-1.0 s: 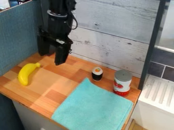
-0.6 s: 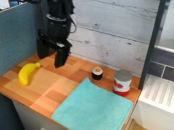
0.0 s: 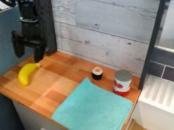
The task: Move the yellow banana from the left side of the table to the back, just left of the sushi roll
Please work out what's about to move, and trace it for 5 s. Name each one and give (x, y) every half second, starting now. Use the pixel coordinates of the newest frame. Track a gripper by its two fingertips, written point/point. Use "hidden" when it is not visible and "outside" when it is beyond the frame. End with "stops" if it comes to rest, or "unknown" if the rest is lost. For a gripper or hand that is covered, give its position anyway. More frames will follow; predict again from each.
yellow banana: (27, 73) (27, 73) (27, 73) (27, 73) (37, 69) (57, 60) (67, 58) (69, 62) (72, 65) stops
black robot gripper: (19, 57)/(36, 62) (14, 62)/(31, 67) (12, 69)/(29, 74) (16, 73)/(31, 76) (28, 71)/(40, 71) (49, 63)/(62, 60) (62, 62)/(71, 56) (65, 66)/(73, 60) (68, 69)/(76, 63) (70, 67)/(78, 60) (65, 62)/(75, 54)

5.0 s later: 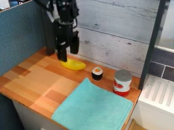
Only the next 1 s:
black robot gripper: (65, 62)/(75, 54) (53, 65)/(69, 59) (53, 72)/(76, 76)

